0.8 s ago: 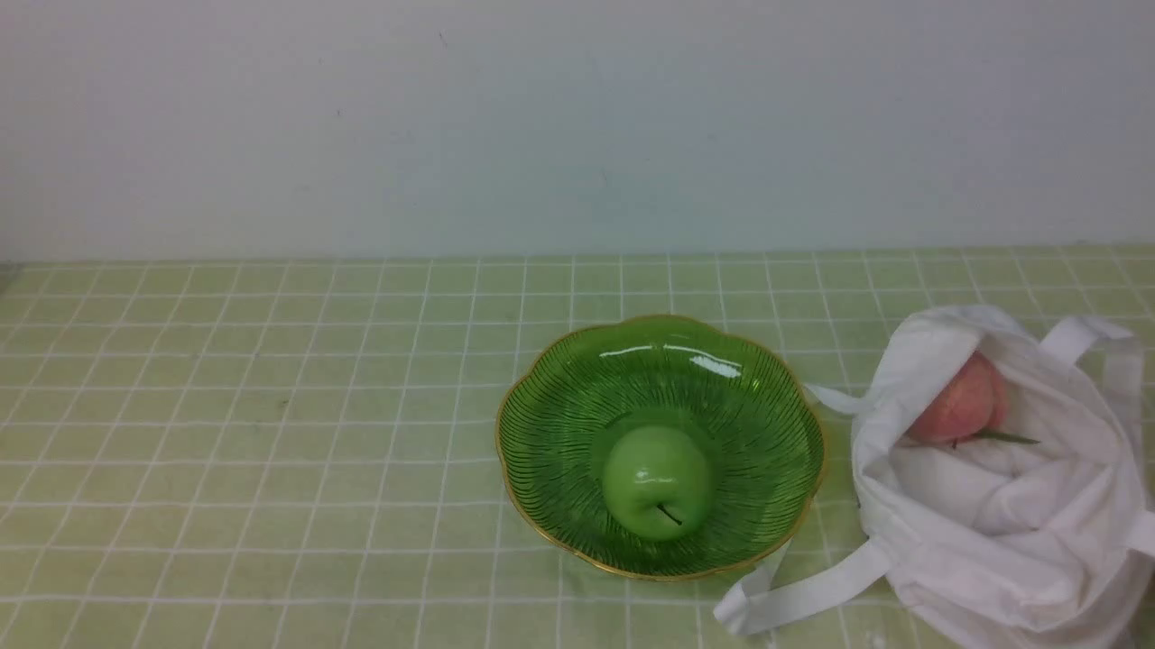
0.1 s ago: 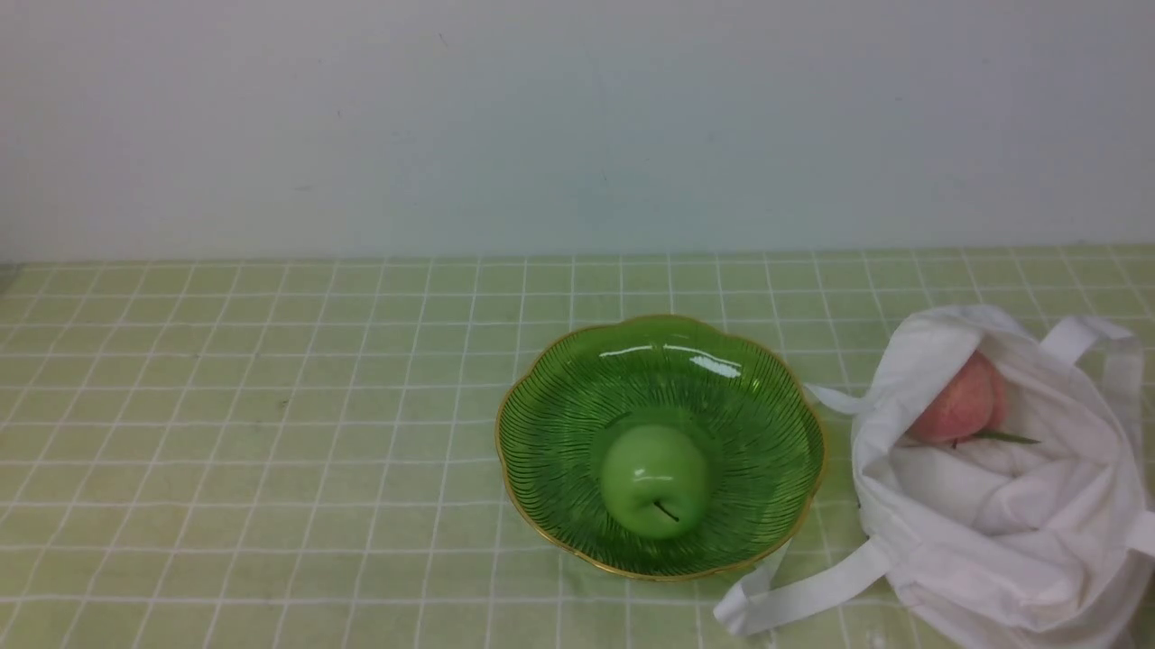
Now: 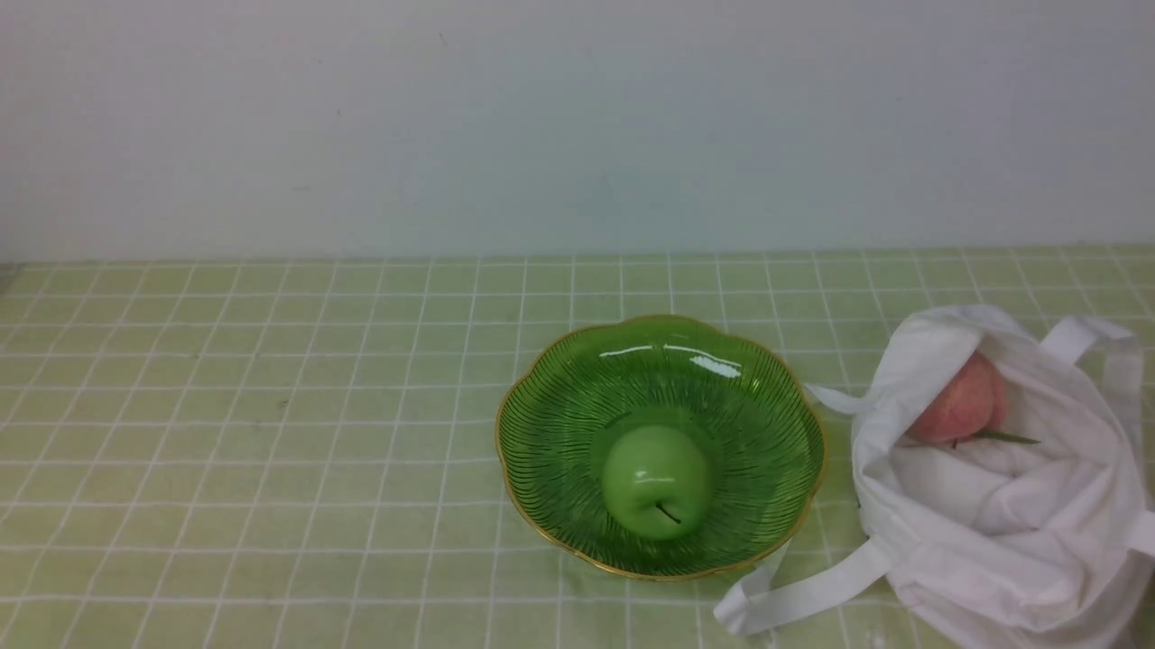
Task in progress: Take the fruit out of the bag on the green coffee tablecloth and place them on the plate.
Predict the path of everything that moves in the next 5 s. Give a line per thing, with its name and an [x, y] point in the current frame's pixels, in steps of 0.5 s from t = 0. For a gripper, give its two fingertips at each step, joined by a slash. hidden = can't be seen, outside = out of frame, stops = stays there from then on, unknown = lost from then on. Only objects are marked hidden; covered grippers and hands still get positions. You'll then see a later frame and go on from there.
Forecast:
pink peach: [956, 398] [956, 398] [956, 398] [956, 398] [956, 398] [956, 398] [955, 392] [968, 409] [991, 444] [1012, 474] [886, 428]
robot's right gripper: outside outside outside outside outside [936, 455]/[981, 451] [918, 423]/[1013, 405] [918, 418]/[994, 398] [944, 422]/[1020, 406] [978, 492]/[1064, 482] [887, 404]/[967, 392]

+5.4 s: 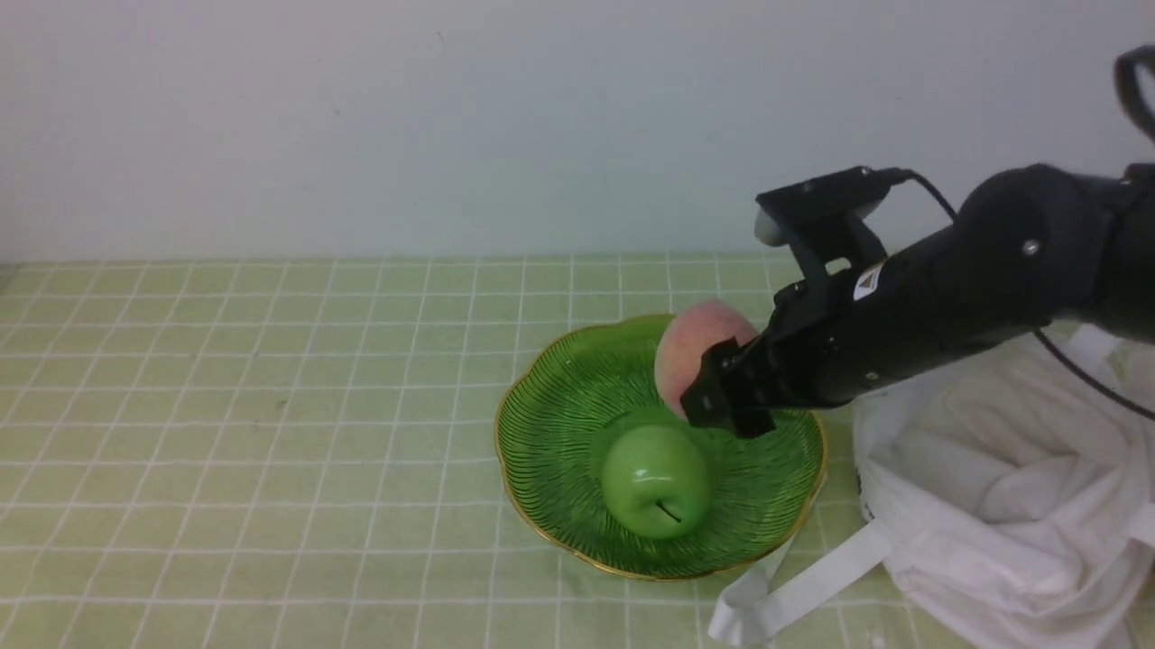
pink peach: [707, 361] [675, 361] [637, 365] [613, 376] stops
green apple: [657, 481] [649, 481] [637, 481] [631, 483] [637, 484] stops
robot's right gripper: [698, 406]/[761, 376] [675, 413]/[753, 381] [740, 347]/[760, 337] [996, 375]/[996, 374] [1108, 444]/[1108, 444] [1083, 492]/[1083, 492] outside outside outside stops

